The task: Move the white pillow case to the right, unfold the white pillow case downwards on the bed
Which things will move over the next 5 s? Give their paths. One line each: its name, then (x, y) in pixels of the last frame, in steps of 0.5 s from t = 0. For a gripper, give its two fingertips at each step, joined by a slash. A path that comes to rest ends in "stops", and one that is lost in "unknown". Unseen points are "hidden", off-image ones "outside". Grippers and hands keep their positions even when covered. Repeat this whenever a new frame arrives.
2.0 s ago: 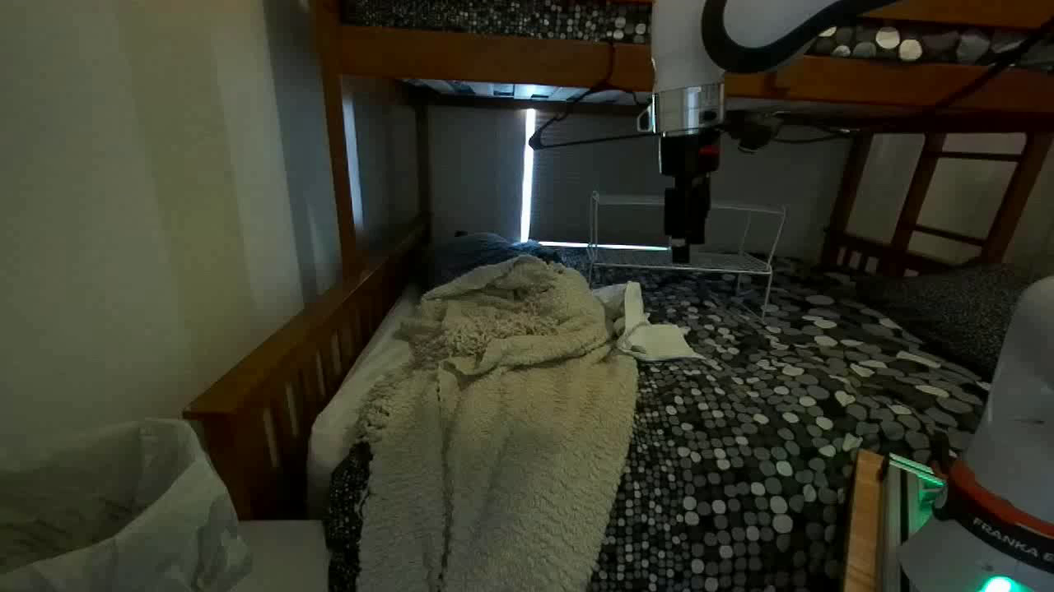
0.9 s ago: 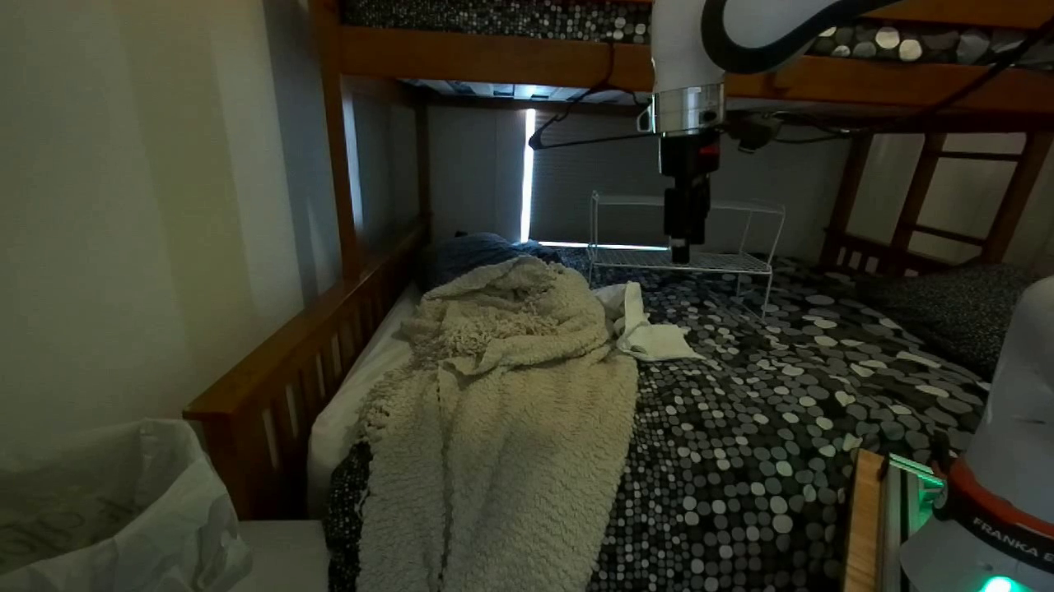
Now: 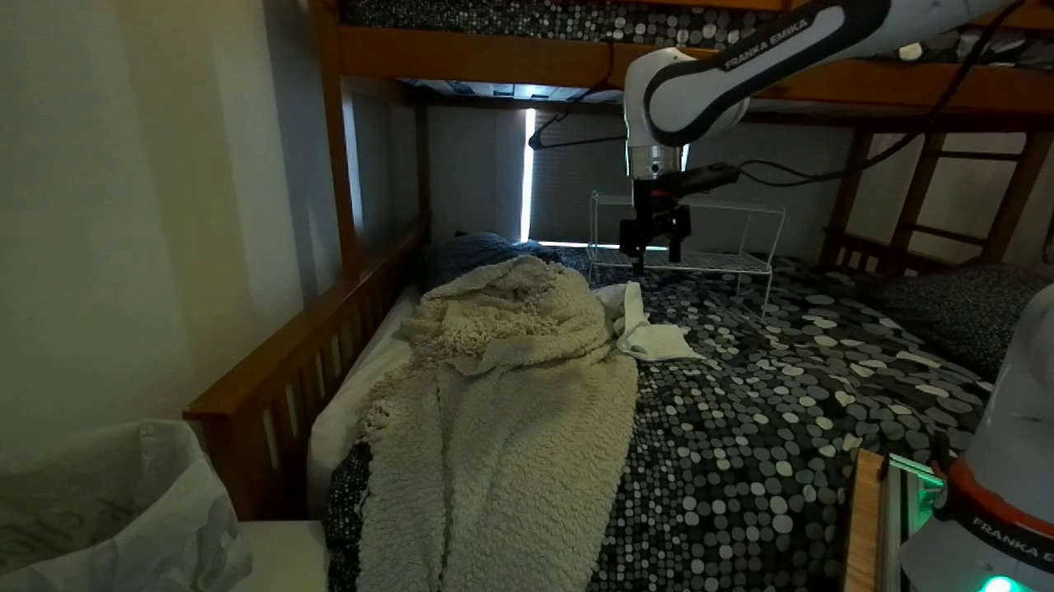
white pillow case: (636, 326) (636, 326) (636, 326) (636, 326) (636, 326) (637, 327) (651, 316) (668, 303) (685, 290) (762, 294) (821, 292)
gripper: (674, 261)/(641, 274) (652, 264)/(615, 274) (660, 270)/(624, 280) (657, 269)/(621, 279) (648, 282)/(613, 290) (635, 297)/(615, 301) (633, 298)/(632, 298) (672, 265)/(671, 265) (734, 231)/(733, 231) (812, 206)/(811, 206) (876, 184)/(875, 184)

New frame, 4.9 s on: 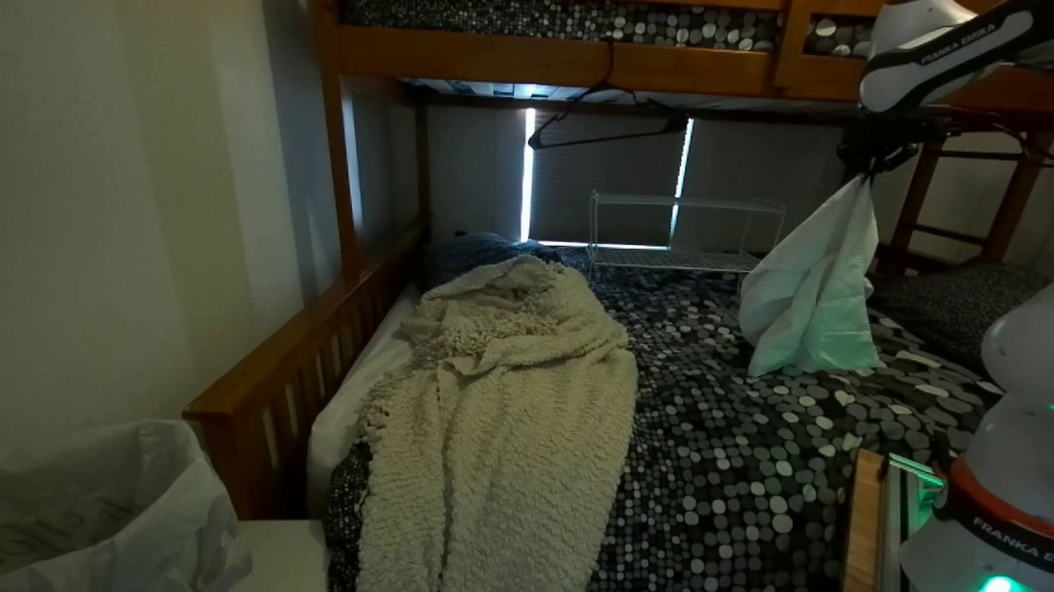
white pillow case: (815, 291) (858, 299) (851, 314) (814, 329) (780, 337) (747, 342) stops
gripper: (868, 186)/(867, 186) (921, 191)/(920, 191) (861, 217)/(860, 217) (747, 261)/(746, 261) (690, 282)/(689, 282) (655, 302)/(650, 302) (664, 302)/(639, 305) (671, 286)/(634, 297) (725, 270)/(693, 291) (772, 249)/(750, 275) (772, 248)/(750, 275)

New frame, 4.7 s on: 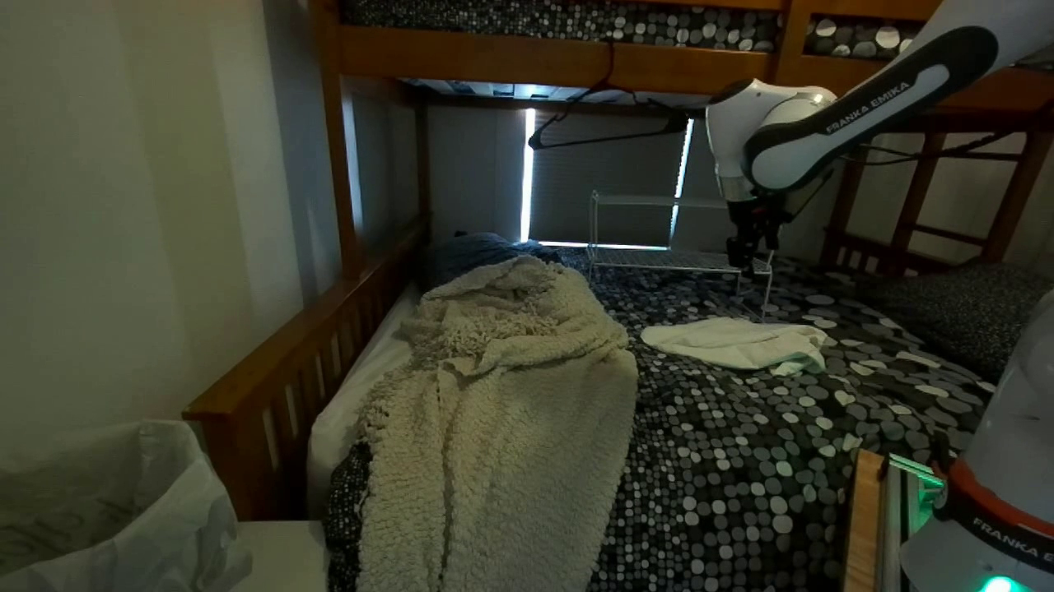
gripper: (772, 248)/(750, 275) (778, 259)/(758, 284) (819, 320)/(799, 335) (815, 332)/(796, 345) (808, 324)/(788, 337) (815, 324)/(791, 337) (800, 333)/(774, 343) (798, 336)/(771, 344) (801, 339)/(773, 347) (785, 341)/(757, 346) (778, 344)/(765, 346)

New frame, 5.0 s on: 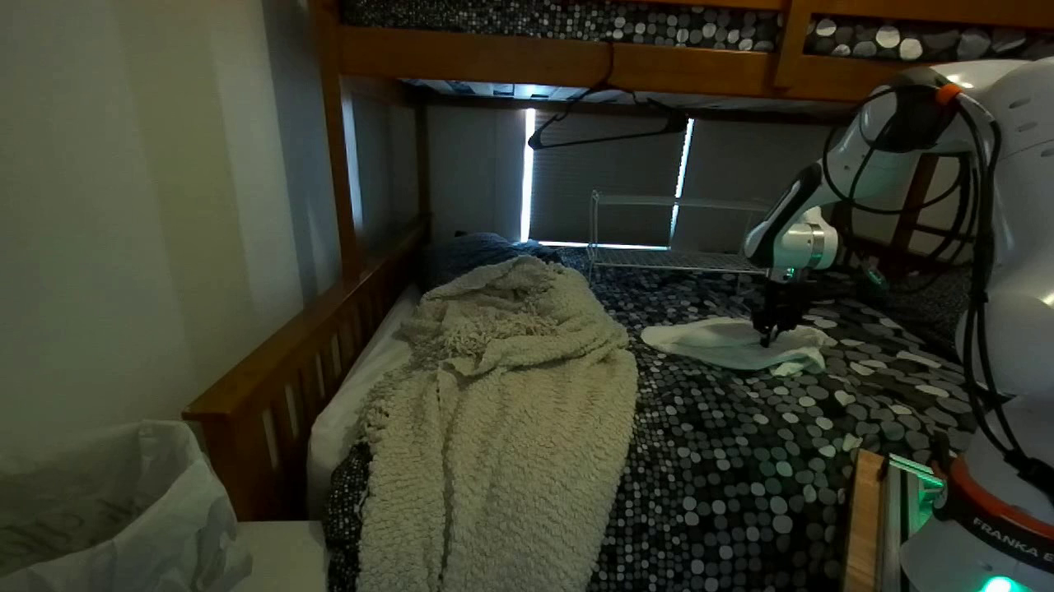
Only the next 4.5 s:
white pillow case: (739, 344) (739, 344) (739, 344) (739, 344) (739, 344) (742, 345) (745, 348) (742, 360) (728, 382) (725, 386)
gripper: (778, 344)/(765, 346) (804, 336)/(800, 337) (798, 330)/(798, 331) (782, 324)/(782, 324) (757, 316)/(757, 316) (740, 322)/(740, 322) (734, 321)/(734, 321) (703, 333)/(703, 333) (694, 335)/(706, 342) (727, 280)/(749, 298)

